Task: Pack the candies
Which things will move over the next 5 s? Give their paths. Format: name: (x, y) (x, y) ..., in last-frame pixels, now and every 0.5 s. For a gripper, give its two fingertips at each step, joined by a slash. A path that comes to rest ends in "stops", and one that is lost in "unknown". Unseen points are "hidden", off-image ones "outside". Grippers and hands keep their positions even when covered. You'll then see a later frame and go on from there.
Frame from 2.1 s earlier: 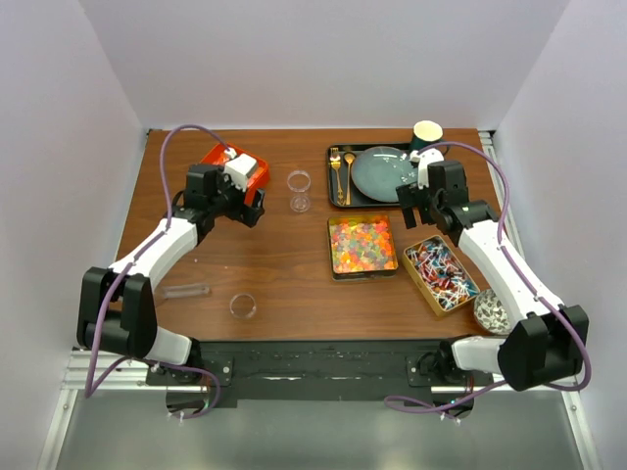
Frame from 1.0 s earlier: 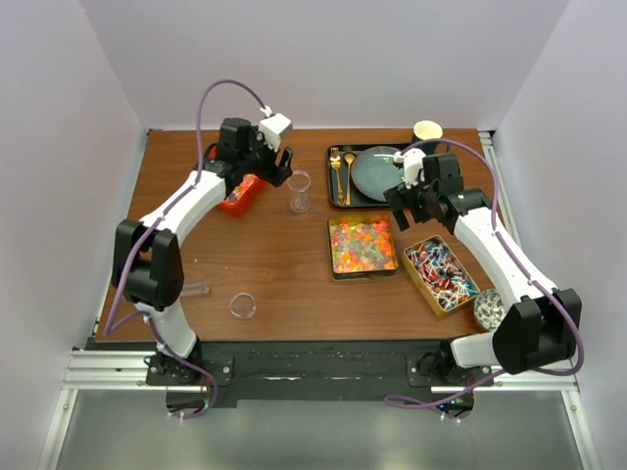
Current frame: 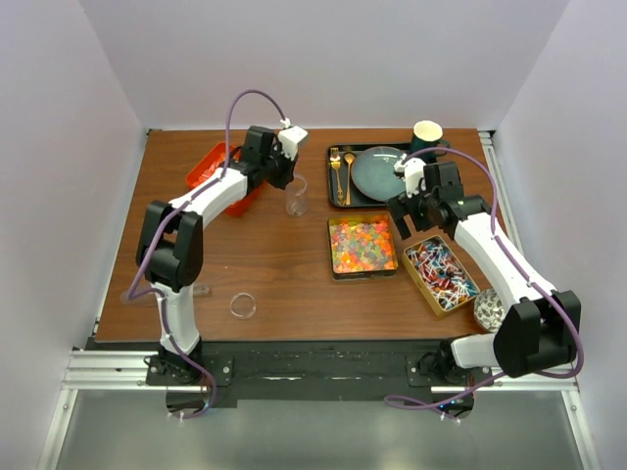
clear glass jar: (296, 196) (298, 235) (298, 281) (299, 302) stops
clear plastic scoop: (168, 293) (168, 293) (168, 293) (168, 293) (168, 293) (168, 293) (168, 293) (168, 293) (169, 293) (175, 272) (208, 239)
robot's left gripper: (290, 177)/(292, 178) (288, 193)/(288, 193) (301, 270)/(301, 270) (304, 278)/(304, 278) (299, 259)/(303, 284) (224, 245)/(233, 278) (168, 275)/(177, 304) (134, 275)/(143, 302) (141, 286)/(149, 310) (149, 272)/(154, 291) (204, 218)/(210, 231)
robot's right gripper: (399, 228)/(429, 212) (399, 228)/(428, 212) (392, 222)/(420, 206) (385, 221)/(412, 204) (386, 221)/(413, 204) (384, 218)/(412, 201) (379, 209)/(405, 193) (378, 211)/(405, 194) (374, 207)/(400, 189) (371, 208)/(396, 188) (336, 200)/(351, 167)

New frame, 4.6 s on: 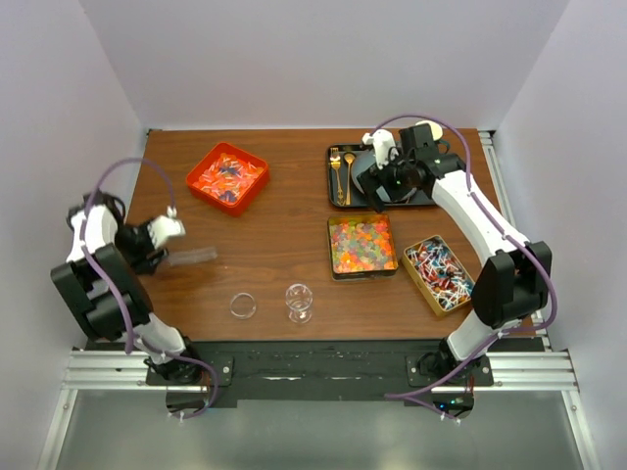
clear plastic scoop: (176, 259) (216, 234) (252, 211) (263, 209) (269, 207) (275, 204) (292, 201) (288, 209) stops
robot's left gripper: (149, 254)/(155, 272) (209, 218)/(215, 231) (228, 216)/(232, 224) (238, 214)/(242, 221) (242, 211)/(246, 219) (239, 194)/(246, 206) (232, 184)/(245, 198) (244, 181)/(252, 190) (252, 195)/(256, 202) (263, 196)/(265, 201) (268, 193)/(269, 196)
robot's right gripper: (368, 205)/(391, 185) (330, 202)/(344, 169) (296, 224)/(300, 187) (289, 226)/(288, 191) (286, 221)/(284, 200) (292, 213)/(291, 206) (318, 217)/(320, 212) (316, 224)/(318, 219) (315, 220)/(316, 215) (311, 218)/(312, 213) (309, 221)/(310, 215)

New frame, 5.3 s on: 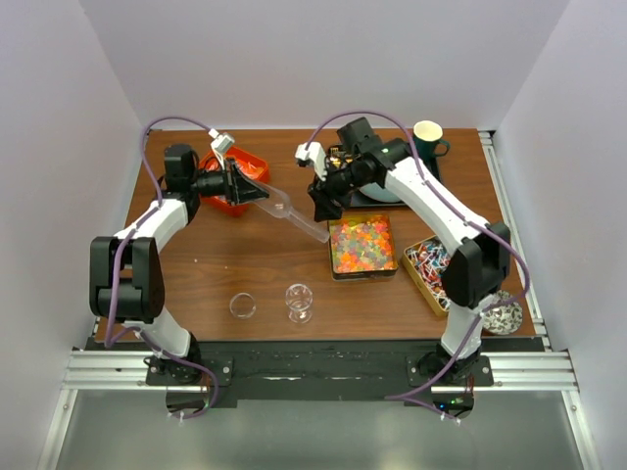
clear plastic scoop: (286, 211) (286, 202) (284, 194) (283, 194) (283, 196) (284, 200) (334, 180) (381, 205) (389, 215) (377, 229) (377, 240)
robot's left gripper: (269, 193)/(269, 193) (265, 192)/(266, 192) (265, 186)/(266, 186) (264, 184)/(264, 184) (266, 192)/(266, 191) (266, 194)/(267, 192) (252, 182)/(259, 182) (285, 218)/(290, 226) (299, 241)/(306, 259) (303, 251)/(308, 267) (316, 258)/(319, 273)
robot's right gripper: (315, 219)/(320, 203) (316, 223)/(320, 201) (298, 215)/(301, 192) (293, 207)/(297, 188) (294, 210)/(296, 195) (298, 207)/(299, 196) (347, 178)/(349, 169) (397, 208)/(396, 199) (405, 207)/(402, 199) (395, 210)/(390, 203) (398, 228)/(393, 222)

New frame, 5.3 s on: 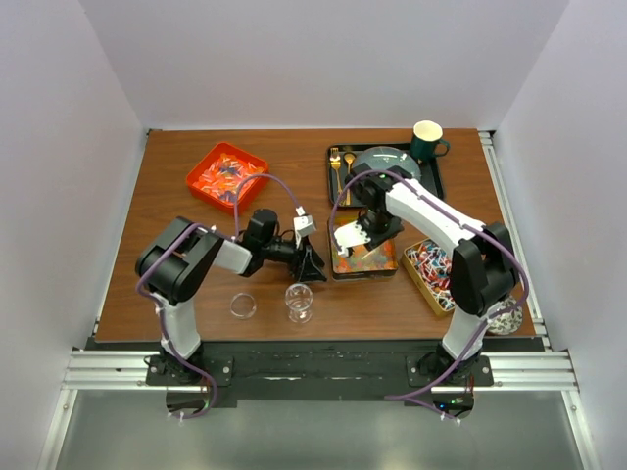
clear plastic scoop: (376, 248) (375, 249) (369, 247) (364, 244) (366, 243) (366, 240) (365, 233) (353, 226) (336, 236) (324, 253) (331, 267)
robot's left gripper: (324, 265)/(327, 277) (329, 264)/(332, 274) (317, 252)/(322, 262) (293, 239)/(299, 251) (288, 229)/(296, 242) (281, 221)/(290, 235) (264, 209)/(275, 221) (256, 206)/(270, 217) (240, 202)/(256, 216) (228, 213)/(247, 225) (224, 213)/(245, 224)
robot's right gripper: (392, 236)/(386, 229) (382, 255)/(379, 248) (377, 260)/(377, 253) (370, 260)/(371, 253) (374, 260)/(375, 252) (378, 257)/(381, 250) (379, 255)/(383, 248) (377, 232)/(377, 223) (364, 240)/(362, 231) (351, 249)/(348, 240) (354, 258)/(350, 249)

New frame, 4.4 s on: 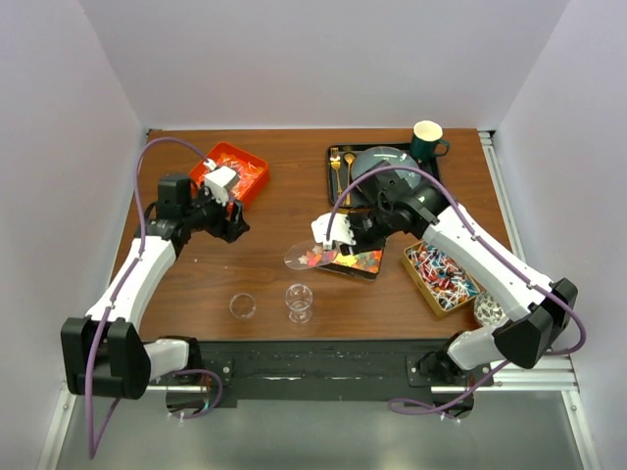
clear plastic scoop: (323, 252) (330, 265) (331, 276) (324, 282) (322, 284) (321, 266) (314, 241) (335, 241) (371, 232) (375, 219) (367, 227)
robot's left gripper: (229, 214)/(248, 226) (224, 214)/(245, 225) (224, 212)/(245, 223) (224, 214)/(245, 224) (225, 213)/(246, 224) (264, 225)/(264, 225) (277, 231)/(277, 231) (266, 221)/(277, 236) (277, 249)/(289, 266) (299, 250)/(308, 268) (313, 251)/(321, 267)
robot's right gripper: (351, 249)/(348, 239) (354, 256)/(349, 247) (360, 258)/(355, 249) (356, 262)/(350, 254) (352, 259)/(346, 251) (360, 250)/(357, 241) (326, 232)/(325, 222) (349, 239)/(349, 230) (387, 226)/(389, 217) (394, 211)/(392, 203) (393, 214)/(390, 206)

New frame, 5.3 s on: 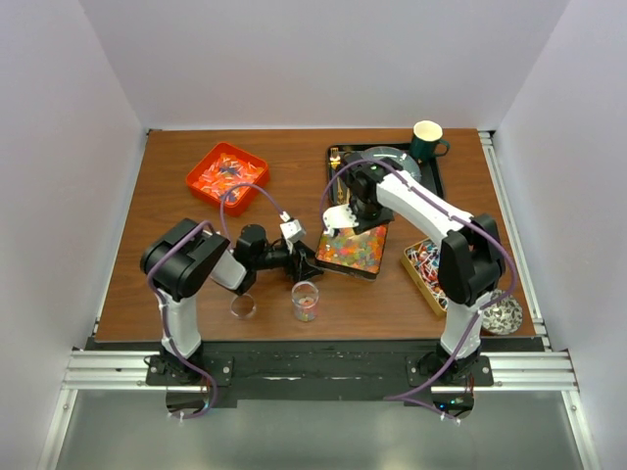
clear plastic scoop: (362, 234) (352, 248) (354, 244) (349, 247) (353, 244) (353, 238) (349, 225) (349, 264) (345, 273) (336, 274) (328, 276)
square tin of colorful gummy candies: (351, 244) (351, 246) (347, 245) (337, 250) stops
robot's left gripper: (316, 254)/(323, 270) (317, 254)/(324, 268) (313, 252)/(321, 266) (290, 242)/(298, 259) (258, 231)/(269, 247) (247, 225)/(261, 240) (227, 205)/(247, 218) (210, 195)/(233, 206) (209, 201)/(232, 211) stops
robot's right gripper: (385, 222)/(381, 214) (368, 242)/(364, 235) (365, 251)/(363, 244) (353, 257)/(351, 250) (361, 252)/(360, 245) (365, 252)/(366, 244) (376, 231)/(376, 222) (378, 263)/(374, 254) (375, 262)/(370, 254) (366, 257)/(360, 248) (365, 255)/(360, 247)

